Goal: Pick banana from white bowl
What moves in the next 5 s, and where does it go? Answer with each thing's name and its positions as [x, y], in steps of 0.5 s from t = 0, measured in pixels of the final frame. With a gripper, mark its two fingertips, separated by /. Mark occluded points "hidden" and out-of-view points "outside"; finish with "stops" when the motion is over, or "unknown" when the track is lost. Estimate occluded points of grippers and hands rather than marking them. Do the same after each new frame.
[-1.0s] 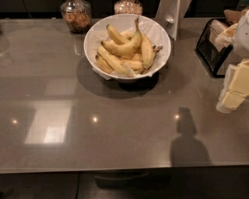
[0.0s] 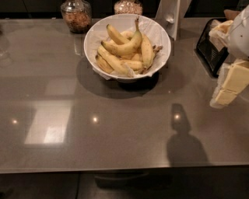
robot gripper: [210, 34]/[212, 106] [189, 18]/[196, 92] [166, 7]/[178, 80] [150, 3]/[166, 71] [145, 5]/[161, 65] [140, 7]/[157, 60] [136, 21]/[148, 51] [132, 25]/[142, 54] [128, 29]/[135, 53] [126, 34]/[131, 52] [124, 37]/[129, 53]

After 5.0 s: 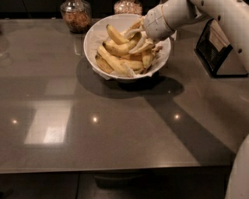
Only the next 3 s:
robot gripper: [124, 37]/[129, 53] [124, 38]/[129, 53] [124, 39]/[129, 54] [120, 42]/[126, 57] [119, 44]/[125, 59] [119, 45]/[127, 59] [123, 44]/[130, 58]

